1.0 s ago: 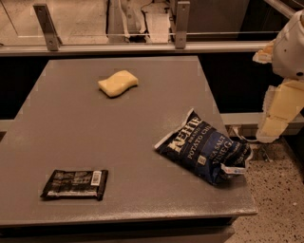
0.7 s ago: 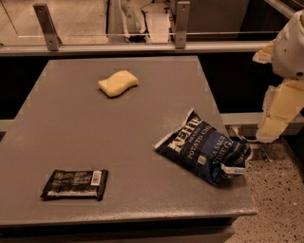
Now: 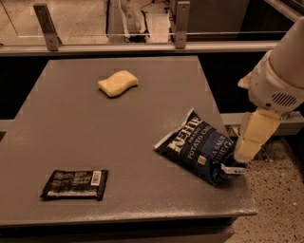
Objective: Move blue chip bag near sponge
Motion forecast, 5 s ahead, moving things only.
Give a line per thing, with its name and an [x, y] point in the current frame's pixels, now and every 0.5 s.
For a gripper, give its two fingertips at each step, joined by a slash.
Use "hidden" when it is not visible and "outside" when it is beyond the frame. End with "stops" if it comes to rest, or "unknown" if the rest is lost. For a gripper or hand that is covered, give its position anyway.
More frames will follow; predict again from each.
blue chip bag: [203, 149] [203, 149] [203, 149] [204, 146] [204, 144] [203, 138] [199, 122] [199, 95] [193, 76] [177, 73] [161, 69]
robot gripper: [240, 159]/[239, 84] [240, 175]/[240, 108] [235, 161]/[235, 126] [234, 152]/[235, 130] [234, 143]/[235, 133] [232, 137]/[233, 128] [227, 118]/[228, 111] [224, 92]/[225, 86] [218, 75]/[219, 70] [200, 73]/[201, 68] [182, 71]/[183, 67]

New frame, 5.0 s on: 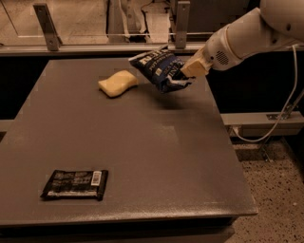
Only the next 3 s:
blue chip bag: [161, 69] [162, 69] [162, 68] [161, 69] [161, 71] [162, 76] [162, 76]
robot gripper: [182, 71]/[183, 67] [180, 69]/[181, 66] [177, 68]/[179, 65] [175, 68]/[177, 65] [174, 69]/[176, 66] [169, 80]/[176, 64] [173, 86]/[181, 60]

